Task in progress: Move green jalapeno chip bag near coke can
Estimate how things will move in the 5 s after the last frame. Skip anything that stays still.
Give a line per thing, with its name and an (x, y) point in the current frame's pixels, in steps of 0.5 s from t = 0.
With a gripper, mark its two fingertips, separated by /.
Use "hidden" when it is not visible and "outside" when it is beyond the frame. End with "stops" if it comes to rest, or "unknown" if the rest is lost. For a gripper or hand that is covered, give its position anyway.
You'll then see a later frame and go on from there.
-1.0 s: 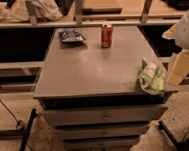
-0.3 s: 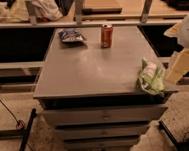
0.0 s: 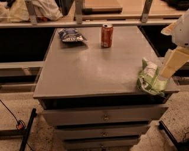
green jalapeno chip bag: (153, 78) (153, 78) (153, 78) (153, 78) (153, 78) (153, 79) (152, 79) (151, 79) (150, 78) (151, 71) (153, 56)
robot gripper with tan fingers: (161, 78)/(162, 32) (159, 76)/(159, 35) (158, 79)/(155, 42) (160, 84)/(155, 50) (158, 90)/(152, 56) (153, 93)/(148, 60) (150, 95)/(146, 64) (146, 90)/(144, 72) (143, 87)/(142, 78) (144, 79)/(143, 70) (147, 64)/(146, 55)

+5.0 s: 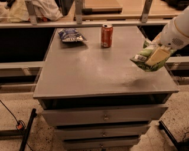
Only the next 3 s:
green jalapeno chip bag: (153, 56) (152, 44) (144, 37) (135, 36) (128, 37) (127, 37) (126, 36)
robot gripper with tan fingers: (147, 64)/(146, 55) (146, 52)/(145, 43) (138, 45)/(138, 37) (130, 44)/(129, 36) (123, 45)/(122, 37) (121, 44)/(121, 36) (120, 43)/(119, 36)

